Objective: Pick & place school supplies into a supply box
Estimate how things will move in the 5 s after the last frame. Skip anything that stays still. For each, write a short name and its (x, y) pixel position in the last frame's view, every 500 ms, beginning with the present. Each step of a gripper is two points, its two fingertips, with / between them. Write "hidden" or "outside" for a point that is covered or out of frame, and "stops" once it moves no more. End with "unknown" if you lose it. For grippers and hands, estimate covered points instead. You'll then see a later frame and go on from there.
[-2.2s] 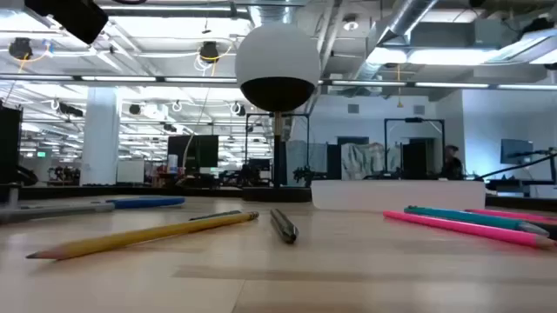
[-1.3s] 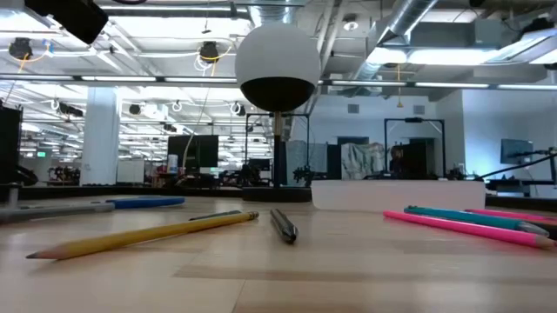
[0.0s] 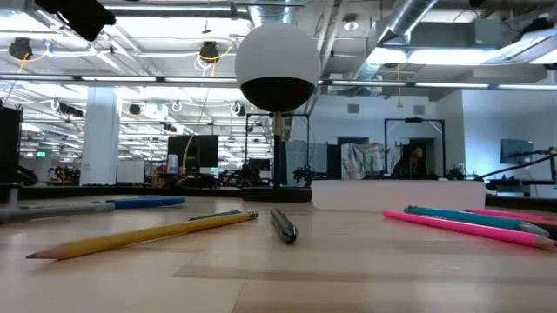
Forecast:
robot's left gripper: (117, 21)/(117, 21) (113, 14)/(113, 14) outside outside (165, 14)/(165, 14) outside outside (157, 68)/(157, 68) (143, 117)/(143, 117) (155, 122)/(155, 122) (162, 120)/(162, 120)
robot's right gripper: outside outside outside outside outside outside outside outside (473, 64)/(473, 64) outside outside

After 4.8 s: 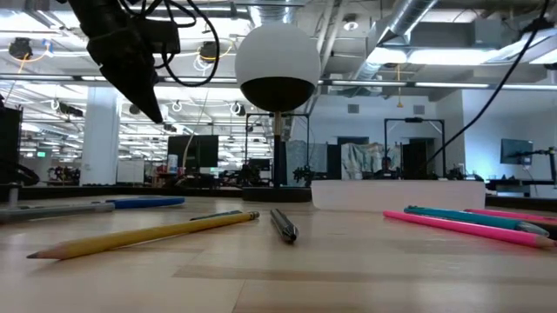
black pen: hidden hidden hidden hidden hidden hidden hidden (428, 110) (400, 135) (379, 154) hidden
robot's left gripper: (160, 121)/(160, 121) (164, 119)/(164, 119) (175, 111)/(175, 111) (178, 109)/(178, 109) (178, 109)/(178, 109) (176, 111)/(176, 111) (178, 112)/(178, 112) (181, 111)/(181, 111) (179, 112)/(179, 112) (179, 112)/(179, 112) (168, 118)/(168, 118)
robot's right gripper: outside outside outside outside outside outside outside (463, 108)/(463, 108) (394, 141)/(394, 140) (404, 164)/(405, 164) (402, 158)/(406, 156)

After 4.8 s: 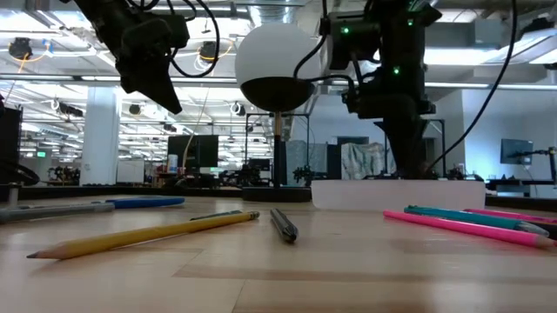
blue-handled tool: (142, 203) (142, 203) (142, 203) (136, 203) (129, 203) (135, 202) (148, 198) (196, 160) (273, 115) (356, 106) (398, 127)
yellow pencil: (144, 236) (144, 236) (144, 236) (144, 236) (144, 236) (144, 236) (144, 236) (144, 236) (144, 236) (144, 236) (157, 238)
robot's left gripper: (179, 112)/(179, 112) (136, 138)/(137, 138) (153, 163)/(163, 156) (138, 206)/(148, 205) (145, 206)/(149, 207) (153, 205)/(152, 206) (170, 200)/(168, 201) (220, 160)/(218, 159) (299, 88)/(299, 86) (380, 88)/(383, 85) (423, 115)/(427, 114)
robot's right gripper: (403, 166)/(406, 164) (397, 100)/(404, 103) (451, 37)/(457, 45) (483, 36)/(489, 45) (482, 37)/(488, 45) (481, 36)/(488, 44) (481, 36)/(488, 44) (481, 37)/(487, 45) (481, 37)/(487, 44) (482, 29)/(487, 38) (503, 15)/(506, 28)

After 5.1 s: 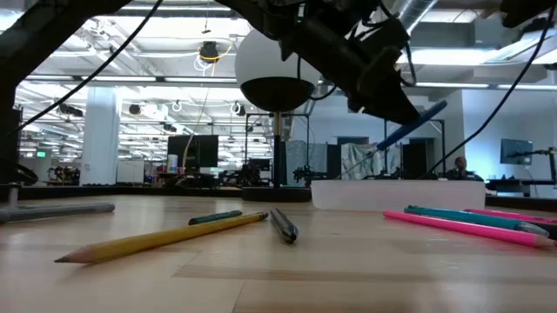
robot's left gripper: (419, 122)/(423, 121) (413, 138)/(418, 138) (385, 133)/(389, 130) (308, 125)/(306, 116) (289, 95)/(287, 86) (291, 89)/(289, 80) stops
robot's right gripper: (505, 13)/(508, 26) (506, 13)/(508, 25) (548, 26)/(555, 37) outside outside outside outside outside outside outside outside

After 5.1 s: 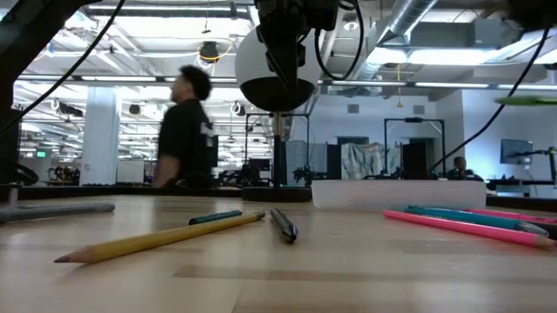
lime green pen: (544, 101) (456, 111) (414, 150) (414, 158) hidden hidden hidden hidden hidden hidden hidden
robot's left gripper: (293, 90)/(292, 82) (283, 87)/(281, 79) (253, 69)/(254, 66) (250, 45)/(253, 43) (244, 48)/(247, 46) (127, 75)/(134, 73) (85, 144)/(95, 141) (81, 181)/(91, 178) (70, 212)/(76, 211) (61, 214)/(66, 214) (62, 214)/(64, 214)
robot's right gripper: outside (452, 114)/(453, 114) (417, 152)/(417, 151) (417, 161)/(417, 160) (416, 157)/(417, 155) (414, 69)/(415, 75) (426, 22)/(423, 34) (427, 15)/(423, 29) stops

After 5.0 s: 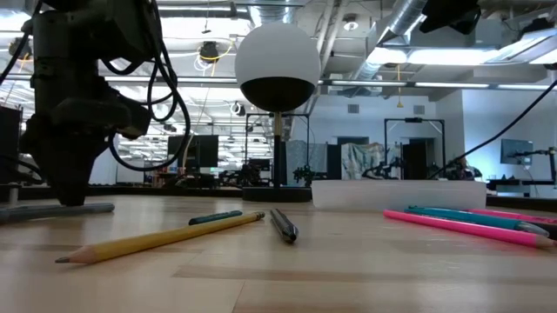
gray pen: (61, 208) (144, 182) (228, 157) (312, 131) (356, 136) hidden hidden hidden hidden hidden hidden
robot's left gripper: (62, 214)/(64, 214) (79, 204)/(80, 204) (213, 141)/(213, 140) (318, 130)/(318, 129) (366, 145)/(366, 145) (357, 159)/(358, 159) (323, 119)/(324, 116) (285, 98)/(285, 94) (272, 93)/(271, 88) (270, 93)/(269, 89) (257, 94)/(256, 90)
robot's right gripper: (426, 14)/(423, 28) (426, 14)/(424, 28) outside/(440, 15) outside/(470, 5) (544, 11)/(544, 32) outside outside outside outside outside outside

